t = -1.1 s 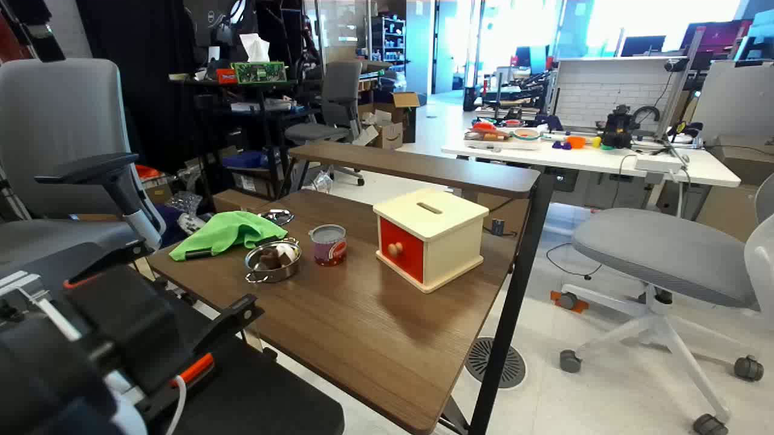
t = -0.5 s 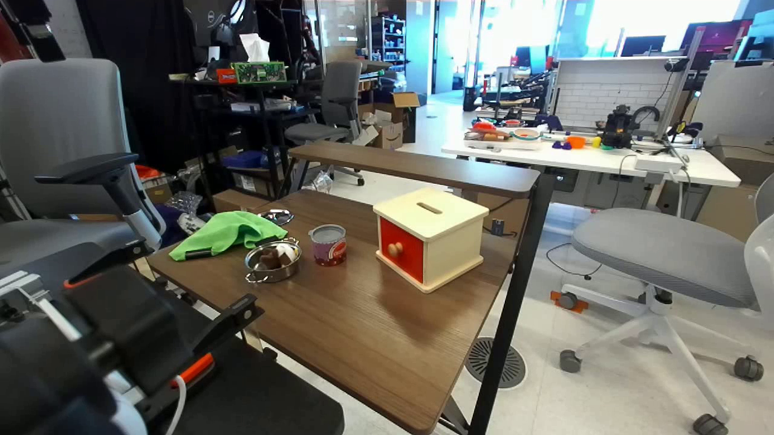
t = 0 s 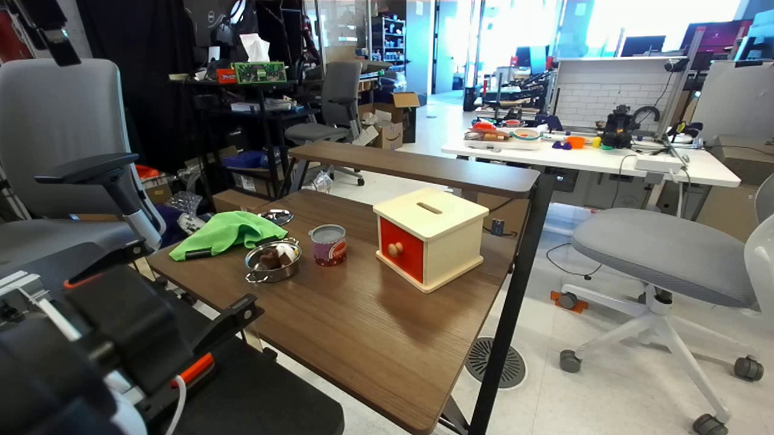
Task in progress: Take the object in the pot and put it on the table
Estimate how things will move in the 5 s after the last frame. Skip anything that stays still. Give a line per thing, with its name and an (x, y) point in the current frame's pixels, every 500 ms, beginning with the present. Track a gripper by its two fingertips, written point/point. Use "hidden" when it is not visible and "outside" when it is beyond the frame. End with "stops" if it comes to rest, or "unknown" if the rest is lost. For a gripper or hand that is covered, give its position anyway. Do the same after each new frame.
gripper: (73, 62)/(52, 48) (177, 116)/(160, 103) (235, 188)/(220, 175) (272, 229)/(256, 215) (285, 258)/(269, 242) (287, 257)/(274, 241) (288, 254)/(281, 246) (285, 249)/(285, 249) (280, 234)/(272, 225) (266, 236)/(252, 219) (271, 250)/(258, 233)

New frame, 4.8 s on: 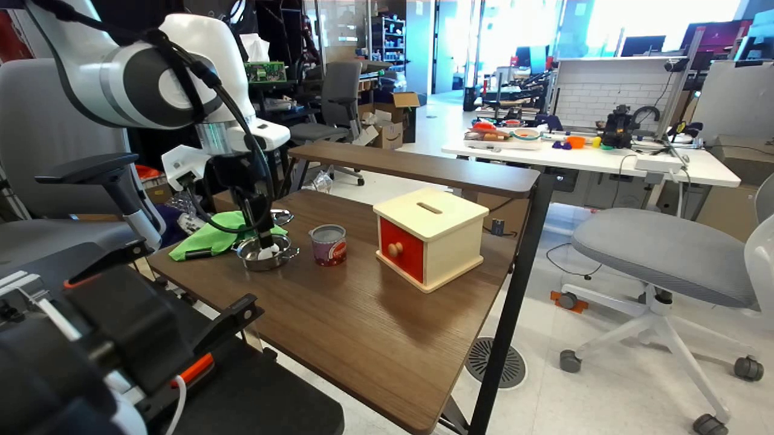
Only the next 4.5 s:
small white and brown plush bird: (267, 251) (264, 251) (262, 251) (262, 244) (267, 209) (296, 206) (362, 271) (389, 322) (392, 334) (393, 335)
gripper: (268, 245)/(253, 227) (277, 250)/(268, 239) (275, 247)/(274, 246) (273, 243)/(272, 242) (256, 198)/(256, 197) (312, 188)/(311, 187) (389, 266)/(388, 264) (403, 314)/(402, 312) (413, 329)/(408, 311) unknown

